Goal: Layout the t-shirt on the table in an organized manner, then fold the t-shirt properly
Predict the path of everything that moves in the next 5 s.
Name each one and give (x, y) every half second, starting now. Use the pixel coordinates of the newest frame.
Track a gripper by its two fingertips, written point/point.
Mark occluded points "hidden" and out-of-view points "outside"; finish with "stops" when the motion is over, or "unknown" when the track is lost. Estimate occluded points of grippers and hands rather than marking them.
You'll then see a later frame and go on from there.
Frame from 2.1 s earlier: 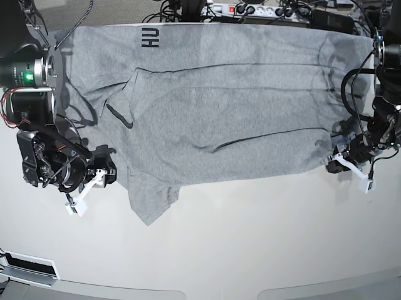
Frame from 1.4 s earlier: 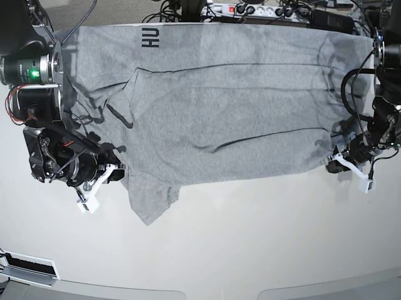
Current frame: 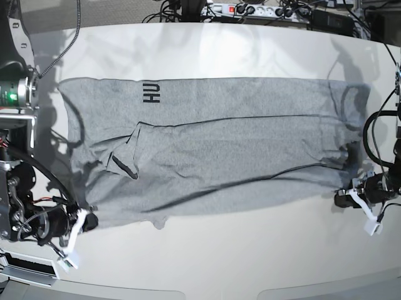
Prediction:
grey t-shirt: (209, 145) (210, 140) (212, 141) (212, 136) (209, 128) stops
robot's left gripper: (339, 197)/(338, 196) (351, 198)/(350, 198) (370, 208)/(369, 208) (362, 181)/(361, 182) (351, 148)/(351, 148) (350, 146)/(347, 147) (357, 149)/(348, 152) (347, 137)/(338, 140) (347, 131)/(338, 134) stops
robot's right gripper: (97, 223)/(96, 224) (73, 205)/(72, 205) (78, 208)/(77, 208) (85, 190)/(84, 190) (86, 158)/(85, 158) (91, 154)/(81, 158) (95, 198)/(80, 200) (128, 180)/(110, 182) (134, 180)/(134, 180) (118, 198)/(103, 201) (132, 172)/(114, 174)

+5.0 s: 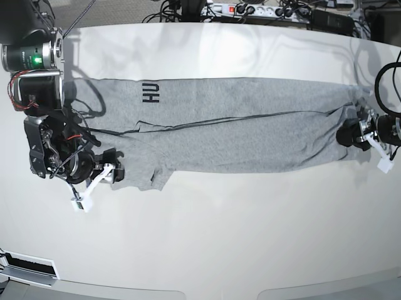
grey t-shirt: (208, 127) (207, 130) (204, 135) (204, 134) (204, 134) (205, 134) (212, 131) stops
robot's left gripper: (349, 132)/(340, 134) (349, 132)/(340, 134) (349, 132)/(340, 135) (350, 135)/(341, 138) (350, 135)/(341, 138) (352, 135)/(343, 137) (365, 137)/(356, 139) (391, 143)/(382, 146) outside outside/(398, 144) (380, 142)/(369, 143)
robot's right gripper: (132, 172)/(114, 174) (126, 176)/(125, 177) (112, 191)/(110, 192) (117, 182)/(108, 185) (112, 187)/(111, 188) (123, 164)/(122, 164) (115, 110)/(114, 111) (109, 106)/(101, 114) (86, 121)/(85, 122) (126, 136)/(125, 137) (127, 119)/(126, 120)

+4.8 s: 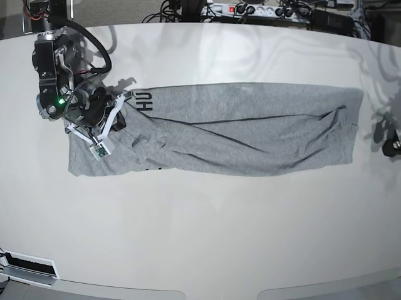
grey t-shirt: (212, 130) (212, 131) (212, 131) (211, 130) (236, 131) (249, 132) (225, 134) (211, 134) stops
robot's left gripper: (393, 144)/(383, 147) (372, 135)/(360, 135) (348, 125)/(339, 128) (324, 128)/(317, 131) (364, 131)/(363, 131) (365, 144)/(364, 144) (311, 153)/(310, 153) (264, 156)/(263, 156) (264, 155)/(258, 156) (303, 161)/(302, 161) (247, 164)/(246, 164)
robot's right gripper: (126, 122)/(126, 123) (126, 120)/(126, 120) (127, 120)/(126, 120) (129, 122)/(129, 122) (137, 124)/(136, 124) (147, 145)/(146, 146) (147, 148)/(146, 149) (147, 147)/(146, 147) (148, 160)/(134, 168) (96, 156)/(77, 154) (111, 144)/(94, 143)

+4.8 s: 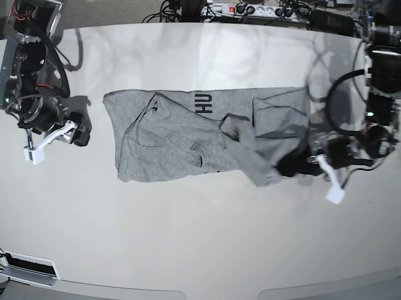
grey t-shirt: (208, 134) (207, 135) (206, 135) (206, 136) (206, 136) (206, 136) (206, 136) (206, 136) (207, 136) (199, 137) (194, 140)
robot's left gripper: (286, 165)/(285, 165) (222, 159)/(220, 159) (261, 171)/(260, 171) (313, 165)/(313, 165) (274, 153)/(274, 153) (256, 136)/(256, 136) (221, 138)/(221, 138) (303, 183)/(303, 183) (342, 164)/(342, 164) (344, 158)/(344, 158) (349, 159)/(349, 159)
robot's right gripper: (94, 144)/(76, 142) (122, 143)/(105, 142) (123, 153)/(105, 153) (128, 145)/(111, 141) (133, 146)/(117, 144) (133, 146)/(117, 143) (133, 146)/(117, 144) (120, 150)/(104, 148) (153, 141)/(137, 141) (153, 144)/(151, 145) (118, 182)/(115, 184)

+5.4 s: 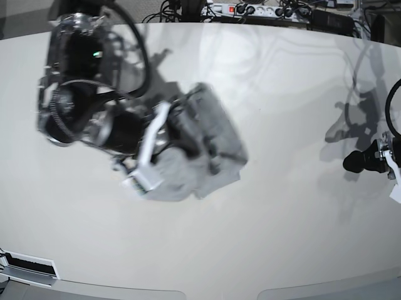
grey t-shirt: (191, 144) (219, 128) (222, 125) (222, 125) (222, 125) (219, 124) (233, 128) (243, 131) (245, 131) (247, 129) (252, 126)
robot's left gripper: (349, 160)/(348, 160) (347, 162)/(346, 162) (347, 158)/(347, 158) (297, 143)/(297, 143) (234, 82)/(234, 81) (249, 90)/(249, 90) (303, 146)/(303, 146) (308, 212)/(308, 212) (316, 183)/(316, 183) (318, 167)/(318, 167) (317, 166)/(317, 166)
robot's right gripper: (203, 152)/(200, 155) (298, 96)/(284, 133) (255, 160)/(230, 189) (213, 191)/(212, 192) (219, 182)/(218, 183) (203, 155)/(203, 156) (204, 147)/(203, 147) (166, 145)/(165, 145) (193, 108)/(192, 109) (189, 118)/(188, 119) (208, 118)/(208, 118)

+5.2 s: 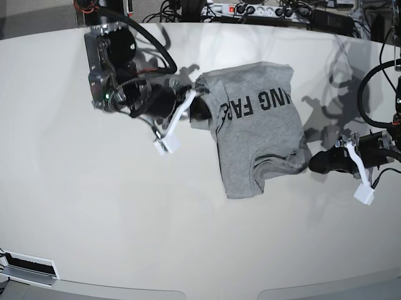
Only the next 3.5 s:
grey t-shirt: (254, 125) (252, 115) stops
robot's left gripper: (316, 161)/(316, 161) (318, 153)/(318, 153) (328, 117)/(328, 117) (327, 62)/(327, 62) outside outside outside (274, 13)/(273, 13)
robot's right gripper: (219, 108)/(219, 109) (237, 88)/(236, 88) (212, 95)/(212, 96) (136, 47)/(135, 48) outside outside outside (138, 0)/(137, 0)

